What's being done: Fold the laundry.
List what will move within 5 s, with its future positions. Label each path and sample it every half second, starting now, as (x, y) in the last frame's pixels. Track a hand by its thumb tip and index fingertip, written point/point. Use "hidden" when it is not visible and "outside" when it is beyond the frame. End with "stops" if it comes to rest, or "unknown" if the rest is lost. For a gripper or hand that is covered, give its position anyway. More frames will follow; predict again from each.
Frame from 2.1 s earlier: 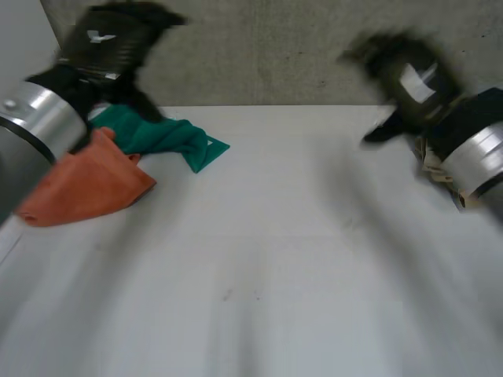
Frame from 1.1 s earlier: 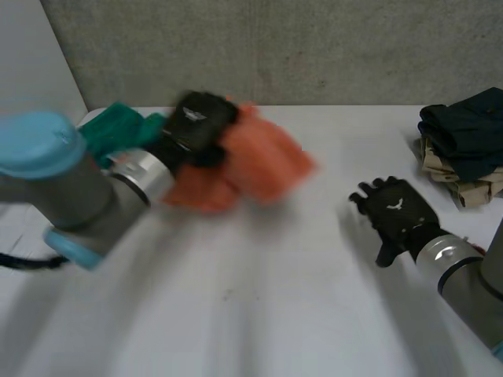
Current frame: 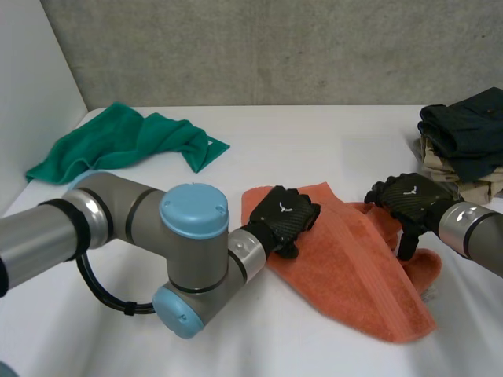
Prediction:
orange towel: (342, 259) (299, 106) (271, 208) (268, 215) (270, 216) (276, 216) (263, 191) (247, 159) (241, 150) (259, 143) (254, 163)
left robot hand: (294, 254)/(317, 210) (223, 72)/(236, 43) (209, 215)/(220, 179) (219, 191)/(232, 146) (233, 201)/(248, 171) (167, 196)/(184, 166) (156, 170)/(174, 138) (163, 140)/(184, 107) (162, 113)/(188, 70) outside (140, 57)/(165, 12)
right robot hand: (403, 257)/(367, 200) (426, 79)/(415, 43) (383, 187)/(371, 161) (380, 192)/(365, 163) (380, 202)/(364, 174) (416, 209)/(389, 181) (423, 179)/(395, 147) (421, 140)/(395, 103) (371, 199)/(356, 139) (289, 222)/(270, 184) (356, 186)/(336, 157)

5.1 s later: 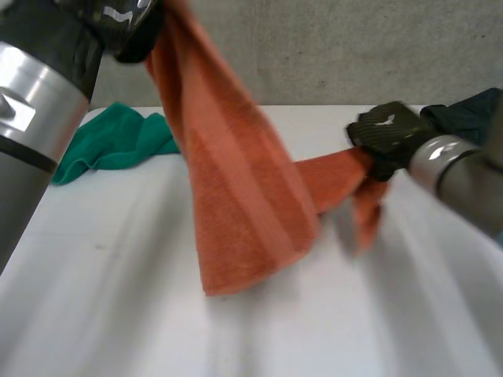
orange towel: (251, 169) (296, 156) (304, 158) (307, 189) (301, 208) (296, 220) (298, 221) (300, 221) (296, 217) stops
left robot hand: (140, 57)/(165, 12) (143, 98)/(163, 67) (163, 139)/(184, 113) (167, 192)/(185, 159) (162, 207)/(173, 165) (156, 220)/(164, 181) (152, 225)/(160, 202) (158, 217)/(166, 196) (160, 206)/(166, 185) (159, 203)/(165, 183) (155, 208)/(163, 187)
right robot hand: (377, 176)/(358, 148) (421, 105)/(401, 74) (404, 133)/(386, 101) (387, 200)/(366, 169) (380, 232)/(358, 198) (382, 246)/(360, 211) (397, 227)/(370, 197) (394, 206)/(361, 157) (390, 274)/(364, 220) (381, 269)/(360, 228) (384, 255)/(368, 222)

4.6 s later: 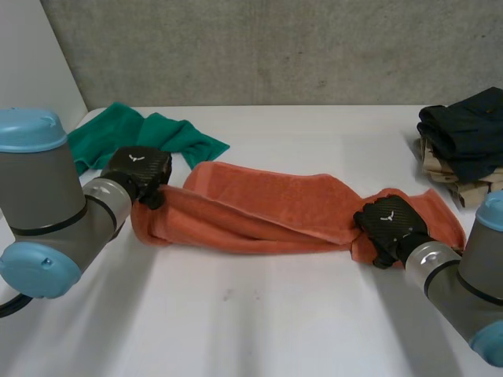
orange towel: (296, 214) (293, 216) (291, 218) (292, 217) (268, 131) (255, 135) (259, 196) (263, 202) (272, 221) (281, 240) (266, 72)
left robot hand: (159, 203)/(165, 182) (154, 209)/(162, 188) (149, 216)/(159, 195) (153, 210)/(162, 190) (121, 98)/(129, 76) (116, 106)/(123, 82) (129, 177)/(135, 153) (121, 179)/(130, 154) (111, 218)/(127, 189) (100, 256)/(123, 225) (78, 40)/(89, 28)
right robot hand: (379, 263)/(359, 225) (385, 253)/(371, 221) (392, 243)/(382, 216) (410, 233)/(389, 202) (424, 112)/(405, 84) (416, 156)/(390, 123) (408, 268)/(382, 227) (420, 262)/(404, 220) (438, 266)/(411, 231) (456, 271)/(418, 241) (450, 59)/(437, 32)

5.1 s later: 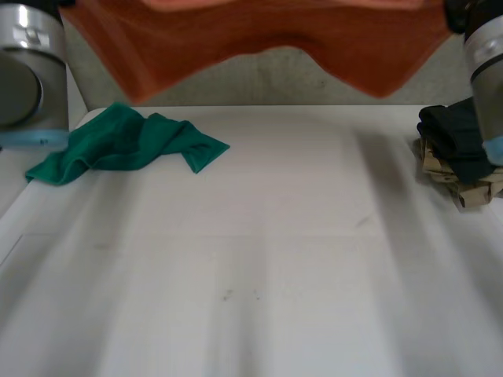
orange towel: (259, 27) (267, 188) (287, 247) (303, 222) (305, 221) (305, 221) (310, 225) (281, 223) (273, 233) stops
left robot hand: (67, 4)/(77, 0) (119, 211)/(131, 182) (107, 259)/(128, 229) (160, 182)/(173, 157) (165, 191)/(187, 127) (166, 214)/(187, 148) (145, 203)/(164, 132) (139, 197)/(156, 122) (188, 211)/(212, 137) (240, 254)/(270, 188) (220, 233)/(242, 168)
right robot hand: (454, 27)/(444, 0) (413, 234)/(386, 205) (456, 273)/(422, 244) (432, 212)/(411, 177) (428, 229)/(408, 169) (439, 251)/(435, 224) (385, 213)/(362, 180) (278, 227)/(241, 186) (311, 250)/(283, 189) (336, 268)/(315, 219) (345, 265)/(333, 230)

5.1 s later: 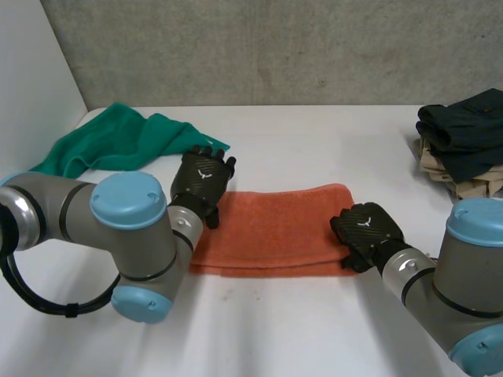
orange towel: (273, 233) (267, 232) (260, 236) (252, 240) (251, 240) (248, 232) (269, 192) (372, 83) (481, 100) (479, 118) (478, 117)
left robot hand: (213, 225)/(232, 160) (181, 208)/(196, 134) (202, 225)/(221, 151) (224, 242)/(246, 168) (253, 234)/(304, 152) (257, 232)/(314, 148) (250, 223)/(305, 139) (229, 197)/(278, 110) (240, 207)/(295, 117) (242, 209)/(297, 119) (232, 180)/(281, 84)
right robot hand: (346, 264)/(336, 232) (271, 245)/(245, 216) (279, 243)/(253, 197) (286, 241)/(260, 179) (277, 281)/(247, 225) (268, 269)/(244, 231) (286, 216)/(264, 186) (369, 82)/(348, 49) outside outside outside

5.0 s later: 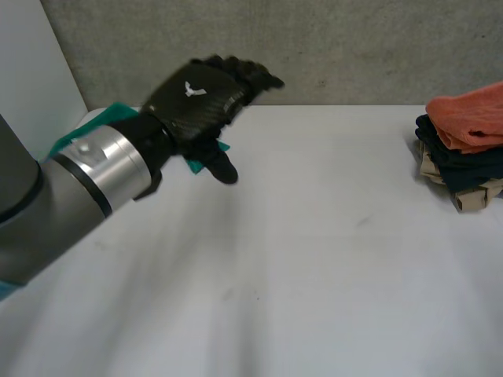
left robot hand: (232, 180)/(281, 84) (195, 176)/(235, 103) (159, 173)/(189, 121) (130, 167)/(151, 133) (131, 156)/(149, 116) (128, 162)/(150, 123) (125, 166)/(152, 130) (124, 162)/(152, 127) (124, 164)/(152, 130) (125, 171)/(154, 138) (126, 177)/(155, 145)
right robot hand: outside outside outside (388, 257)/(361, 188) (397, 262)/(370, 192) (402, 264)/(376, 194) (404, 264)/(378, 195) stops

